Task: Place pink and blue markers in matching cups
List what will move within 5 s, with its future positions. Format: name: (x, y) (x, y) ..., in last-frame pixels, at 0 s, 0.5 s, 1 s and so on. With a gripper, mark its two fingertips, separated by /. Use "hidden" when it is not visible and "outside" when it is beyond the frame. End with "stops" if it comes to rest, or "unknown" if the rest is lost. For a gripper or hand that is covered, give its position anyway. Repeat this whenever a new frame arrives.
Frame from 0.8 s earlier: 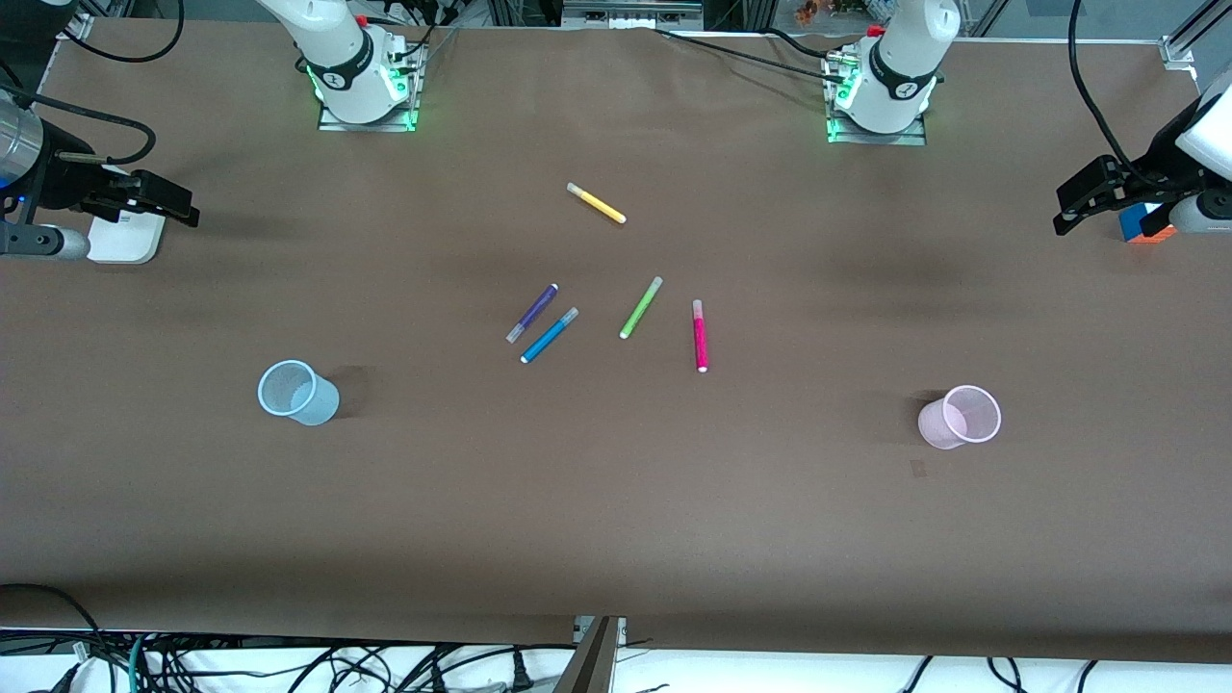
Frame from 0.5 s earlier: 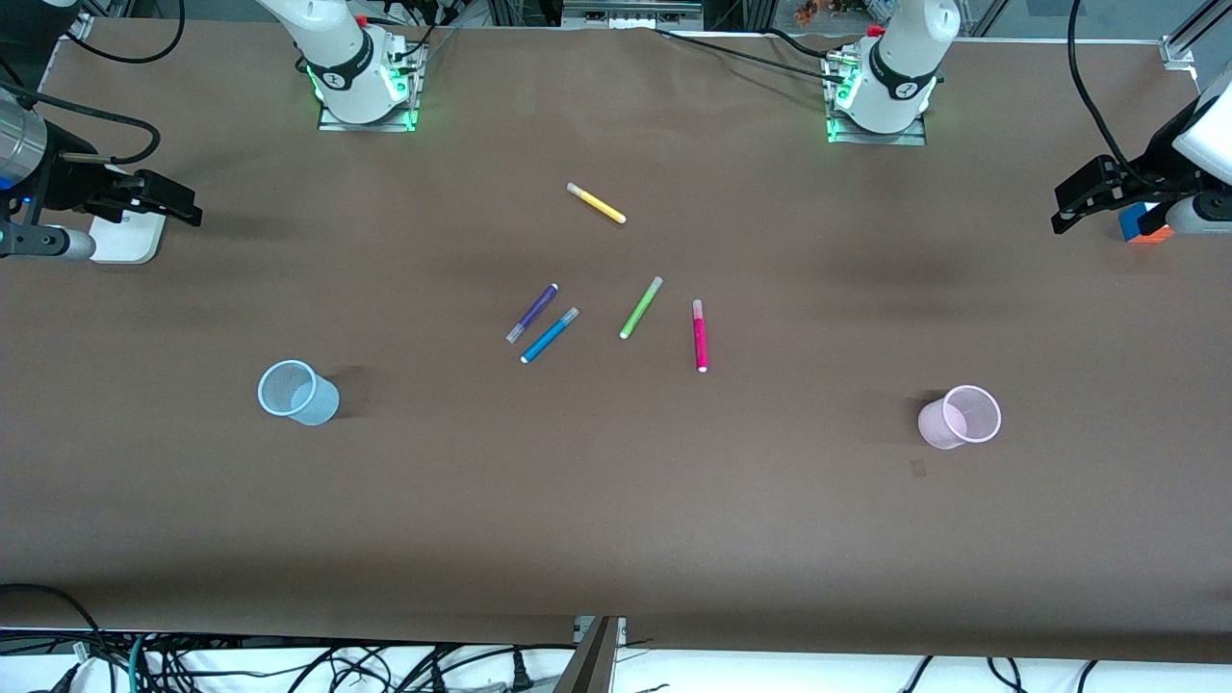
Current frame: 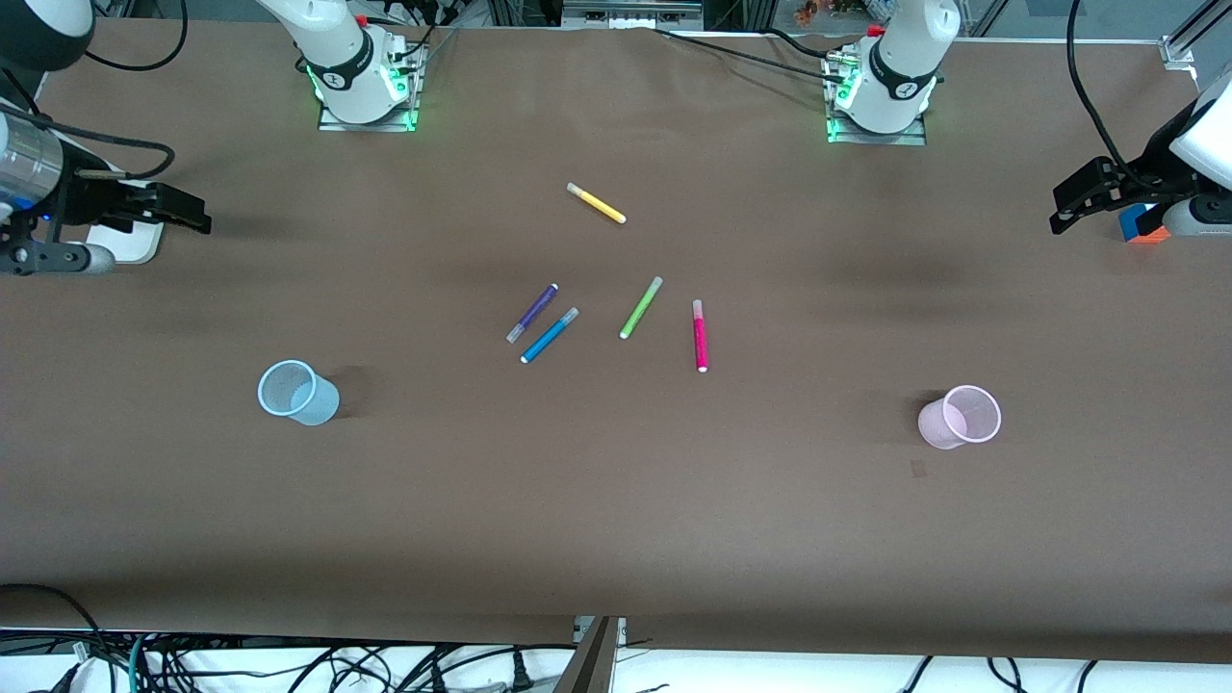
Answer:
pink marker: (699, 335) (699, 335) (699, 335) (699, 335) (699, 335) (699, 335) (699, 335) (699, 335) (699, 335) (703, 333) (730, 326)
robot's left gripper: (1050, 231)/(1127, 233) (1038, 232)/(1113, 233) (1009, 235)/(1082, 238) (941, 244)/(1012, 243) (854, 269)/(918, 276) (771, 298)/(826, 307) (712, 316)/(762, 325) (691, 315)/(739, 324) (674, 313)/(718, 322) (681, 312)/(696, 315) (725, 298)/(734, 300)
robot's right gripper: (133, 227)/(205, 228) (143, 237)/(214, 235) (219, 261)/(288, 267) (368, 308)/(420, 336) (459, 328)/(503, 359) (498, 345)/(536, 374) (527, 343)/(562, 372) (531, 343)/(566, 372) (532, 342)/(566, 371) (529, 338)/(560, 366) (542, 352)/(551, 360)

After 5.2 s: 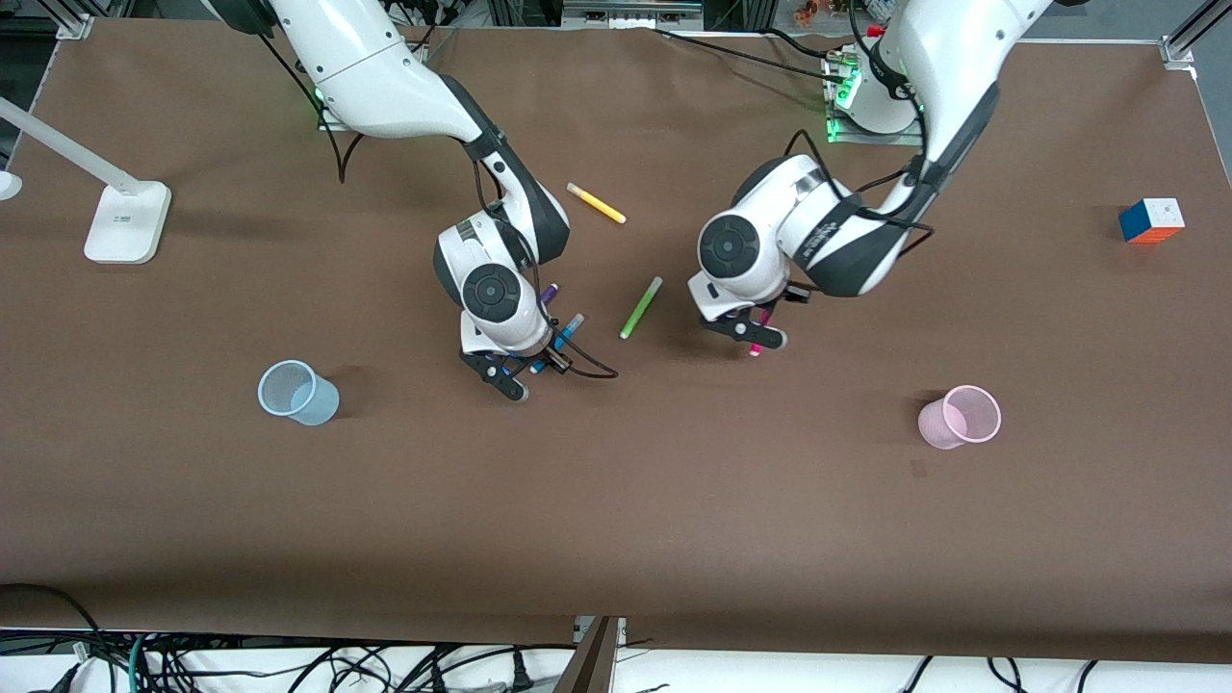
blue marker: (556, 345) (503, 345) (359, 330) (313, 344) (282, 360) (290, 366) (286, 371) (296, 385) stops
pink marker: (766, 321) hidden hidden (974, 406) (968, 416) stops
robot's left gripper: (767, 289)/(777, 292) (870, 285)/(880, 291) (995, 321)/(1004, 330) (1026, 369)/(1032, 379) (1028, 385)/(1033, 395) (1014, 373)/(1030, 405) (997, 349)/(1032, 401) (995, 308)/(1053, 346) (991, 295)/(1062, 311) (1023, 277)/(1097, 274) (1038, 254)/(1112, 248)
robot's right gripper: (540, 354)/(547, 360) (489, 354)/(497, 360) (343, 348)/(351, 353) (299, 359)/(304, 365) (276, 374)/(279, 380) (288, 378)/(290, 384) (281, 383)/(285, 391) (274, 380)/(282, 399) (204, 362)/(228, 384) (133, 253)/(196, 266) (143, 231)/(217, 241)

